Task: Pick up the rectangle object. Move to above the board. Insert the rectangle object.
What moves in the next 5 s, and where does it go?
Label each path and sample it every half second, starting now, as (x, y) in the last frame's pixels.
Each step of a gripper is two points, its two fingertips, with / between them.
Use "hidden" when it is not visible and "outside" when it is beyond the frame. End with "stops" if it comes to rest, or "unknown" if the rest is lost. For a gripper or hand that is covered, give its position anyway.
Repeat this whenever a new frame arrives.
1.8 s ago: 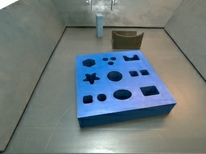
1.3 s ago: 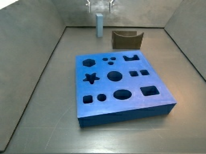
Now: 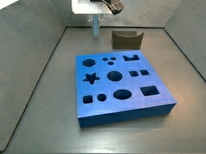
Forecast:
light blue rectangular block: (96, 26) (96, 22) (96, 19) hidden hidden hidden hidden hidden hidden hidden (93, 3)
gripper: (100, 28)/(93, 28) (100, 28)/(92, 28) (100, 25)/(93, 25) (100, 12)/(93, 13) outside outside outside outside outside outside outside

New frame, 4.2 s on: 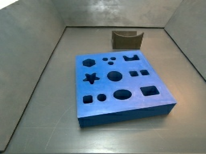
light blue rectangular block: hidden (93, 1) (94, 6) (95, 14) (96, 20) (99, 20) (119, 28) (141, 44) (145, 46) (140, 51) (142, 57)
gripper: outside outside (102, 1)/outside (105, 21)/(89, 19) (105, 24)/(89, 23) (110, 25)/(93, 23) (129, 36)/(110, 34) (151, 52)/(131, 50) (154, 54)/(134, 51) (150, 59)/(131, 53) (148, 66)/(132, 58)

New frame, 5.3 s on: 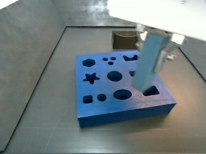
light blue rectangular block: (151, 60) (163, 59) (170, 55) (169, 49) (166, 52) (162, 54) (153, 56) (153, 54) (160, 55) (161, 54) (160, 56)
gripper: (160, 71)/(142, 64) (172, 70)/(153, 62) (183, 65)/(163, 59) (180, 58)/(162, 53) (175, 62)/(160, 56) (171, 65)/(158, 58) (164, 67)/(151, 60) (162, 65)/(152, 57) (166, 66)/(156, 58) (168, 66)/(158, 56) (167, 63)/(158, 54)

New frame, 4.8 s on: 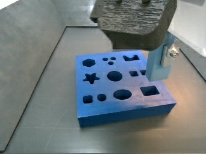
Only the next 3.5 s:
light blue rectangular block: (161, 53) (158, 59) (159, 67) (157, 71) (153, 70) (150, 73) (147, 85) (145, 92)
blue board with shaped holes: (121, 86) (121, 86) (121, 86) (120, 86) (119, 85) (117, 85) (114, 90) (112, 93)
gripper: (168, 65)/(158, 55) (164, 69)/(155, 59) (164, 77)/(155, 67) (164, 82)/(156, 72) (161, 80)/(154, 71) (152, 88)/(146, 78) (151, 101)/(145, 89) (150, 105)/(144, 93)

